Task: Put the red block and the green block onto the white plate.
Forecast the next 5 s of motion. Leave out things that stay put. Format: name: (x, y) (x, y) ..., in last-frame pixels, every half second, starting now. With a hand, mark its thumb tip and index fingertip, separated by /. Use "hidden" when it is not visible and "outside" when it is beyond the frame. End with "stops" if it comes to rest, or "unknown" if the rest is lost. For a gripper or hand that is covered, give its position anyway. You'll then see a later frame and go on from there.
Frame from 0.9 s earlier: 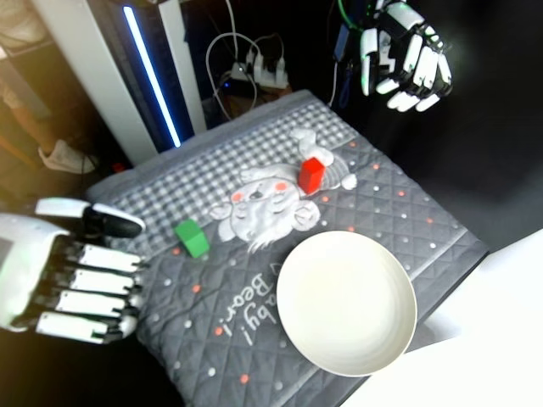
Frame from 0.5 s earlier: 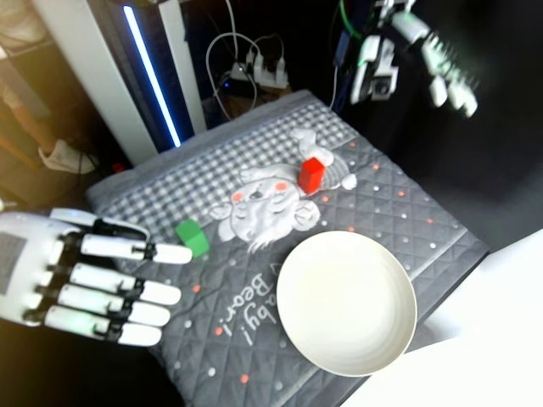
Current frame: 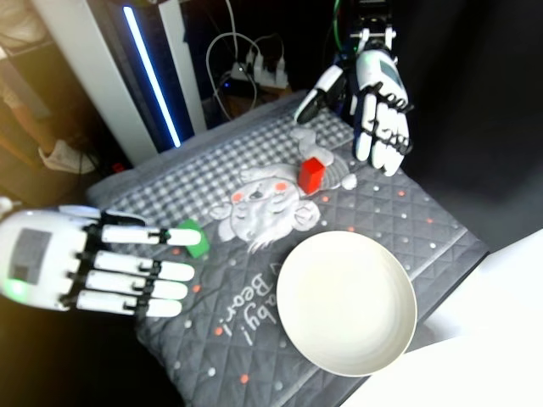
red block: (311, 176) (311, 176) (311, 176) (311, 176) (311, 176) (311, 176) (312, 176) (312, 178) (313, 179) (317, 184) (331, 199)
left robot hand: (146, 222)/(200, 237) (168, 218)/(227, 227) (177, 215)/(242, 226) (186, 212)/(256, 224) (190, 213)/(259, 226) (194, 219)/(244, 231) (197, 226)/(228, 235) (197, 226)/(224, 235) (200, 225)/(224, 233) (216, 224)/(240, 232) (233, 240)/(255, 250)
right robot hand: (297, 121)/(361, 159) (291, 128)/(356, 171) (287, 134)/(341, 179) (283, 140)/(326, 187) (284, 154)/(313, 201) (290, 164)/(306, 203) (297, 168)/(304, 198) (299, 170)/(303, 192) (301, 171)/(303, 186) (304, 174)/(308, 187) (316, 186)/(322, 198)

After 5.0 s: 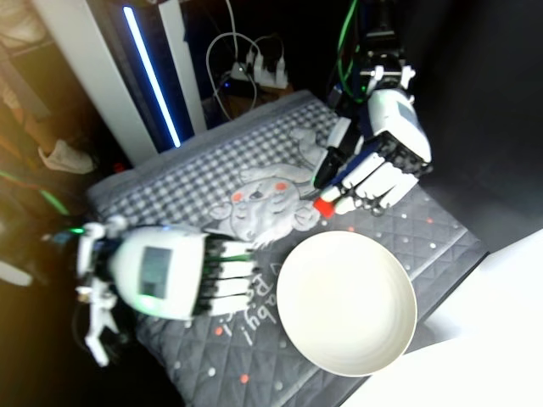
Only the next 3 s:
red block: (331, 199) (365, 238) (377, 268) (380, 273) stops
left robot hand: (233, 240)/(255, 250) (311, 252)/(336, 265) (335, 286)/(362, 309) (323, 231)/(397, 285) (239, 193)/(298, 237) (169, 167)/(203, 201) (154, 154)/(180, 192)
right robot hand: (316, 186)/(322, 198) (343, 226)/(365, 244) (356, 264)/(384, 283) (336, 225)/(392, 278) (329, 152)/(402, 191) (327, 81)/(413, 113) (326, 46)/(419, 91)

